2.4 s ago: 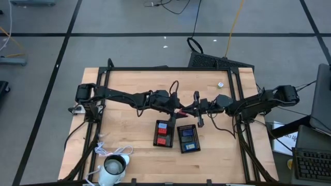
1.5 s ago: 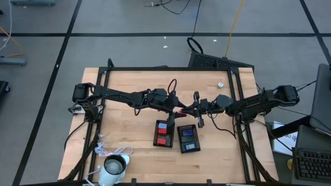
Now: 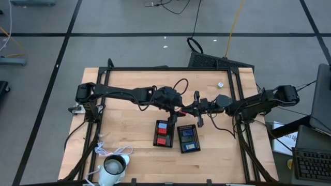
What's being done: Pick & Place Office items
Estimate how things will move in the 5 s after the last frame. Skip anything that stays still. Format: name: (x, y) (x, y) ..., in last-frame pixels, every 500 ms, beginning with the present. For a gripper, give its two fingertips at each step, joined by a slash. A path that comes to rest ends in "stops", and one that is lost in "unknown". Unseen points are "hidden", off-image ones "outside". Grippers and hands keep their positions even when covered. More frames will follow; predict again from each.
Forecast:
pink stamp: (182, 112) (182, 112) (182, 112) (182, 112) (182, 110) (178, 118) (173, 126) (170, 125) (170, 126) (171, 125) (170, 123)
robot's left gripper: (185, 107)/(185, 114) (185, 106)/(185, 114) (185, 106)/(185, 114) (184, 108)/(184, 113) (184, 107)/(184, 112) (180, 113)/(180, 119) (173, 126)/(172, 131) (171, 124)/(170, 129) (172, 125)/(170, 130) (172, 122)/(171, 127) (172, 118)/(171, 127)
robot's right gripper: (182, 110)/(182, 110) (182, 110)/(182, 110) (182, 110)/(182, 110) (182, 110)/(182, 110) (182, 110)/(182, 109) (192, 111)/(191, 105) (196, 108)/(195, 102) stops

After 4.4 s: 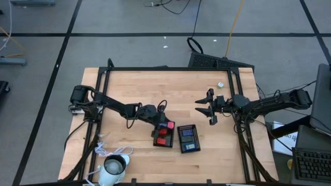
robot's left gripper: (171, 123)/(170, 128) (172, 118)/(171, 127) (171, 120)/(171, 127) (170, 121)/(170, 128) (172, 118)/(171, 126) (170, 109)/(170, 118) (168, 108)/(168, 117) stops
robot's right gripper: (195, 107)/(195, 102) (195, 107)/(195, 102) (195, 107)/(195, 102) (195, 107)/(195, 102) (195, 107)/(194, 102) (201, 96)/(204, 93) (216, 94)/(222, 92) (214, 100)/(219, 98) (206, 103)/(209, 100) (201, 105)/(204, 102) (202, 106)/(204, 103)

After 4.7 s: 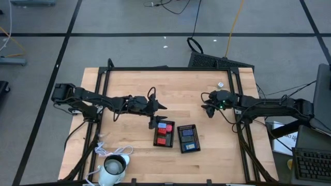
purple stamp with white top: hidden hidden (208, 107) (205, 107) (203, 107) (203, 106) (203, 106) (201, 105) (193, 108) (183, 114) (183, 114)
robot's left gripper: (167, 109)/(168, 117) (167, 109)/(167, 117) (167, 109)/(167, 117) (167, 109)/(167, 117) (167, 109)/(167, 117) (167, 108)/(167, 116) (167, 108)/(167, 116) (167, 107)/(167, 116) (168, 102)/(170, 110) (178, 110)/(178, 119) (182, 107)/(181, 116)
robot's right gripper: (202, 106)/(204, 102) (205, 105)/(208, 101) (206, 107)/(208, 103) (208, 110)/(210, 106) (207, 112)/(210, 107) (204, 111)/(208, 106) (202, 111)/(204, 106) (201, 108)/(203, 105) (190, 110)/(191, 107) (182, 116)/(182, 112) (180, 116)/(181, 112)

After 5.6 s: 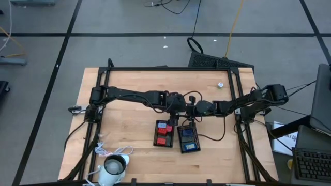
purple stamp with white top: (182, 114) (182, 114) (182, 114) hidden hidden hidden (169, 136) stops
robot's left gripper: (180, 107)/(180, 115) (181, 110)/(181, 114) (179, 107)/(179, 112) (172, 127)/(171, 132) (170, 133)/(169, 137) (170, 133)/(169, 138) (170, 128)/(169, 137) (170, 126)/(170, 137) (171, 119)/(171, 132) (164, 109)/(165, 122) (160, 103)/(163, 114)
robot's right gripper: (179, 114)/(179, 111) (179, 114)/(180, 111) (179, 116)/(180, 110) (184, 113)/(184, 106) (186, 109)/(187, 103) (186, 109)/(187, 103) (186, 109)/(187, 103) (186, 109)/(187, 103) (186, 110)/(187, 103) (199, 100)/(202, 94) (215, 95)/(221, 93)

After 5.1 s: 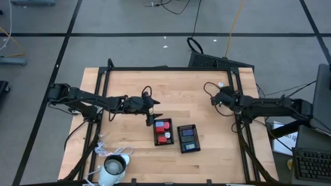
robot's right gripper: (217, 94)/(223, 92) (220, 89)/(225, 89) (217, 88)/(222, 86) (217, 87)/(222, 85) (216, 86)/(222, 85) (215, 87)/(219, 86) (208, 90)/(209, 89) (204, 85)/(206, 84) (211, 84)/(218, 80) (211, 87)/(218, 83) (210, 87)/(215, 84)

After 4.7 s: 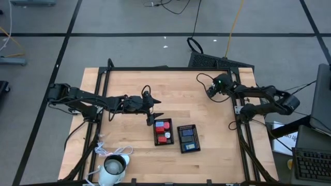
green stamp with white top: hidden hidden (194, 93) (186, 104) (184, 107) (184, 107) (184, 107) (184, 107) (184, 107) (184, 107) (180, 112)
robot's left gripper: (162, 102)/(164, 113) (161, 103)/(164, 113) (164, 103)/(166, 113) (170, 105)/(173, 115) (181, 102)/(183, 113) (185, 101)/(188, 112) (186, 102)/(188, 110) (187, 103)/(188, 108) (187, 104)/(188, 107) (188, 105)/(188, 106) (182, 108)/(182, 109)
robot's right gripper: (210, 87)/(216, 84) (210, 87)/(213, 85) (192, 94)/(193, 92) (184, 107)/(185, 104) (183, 110)/(183, 106) stops

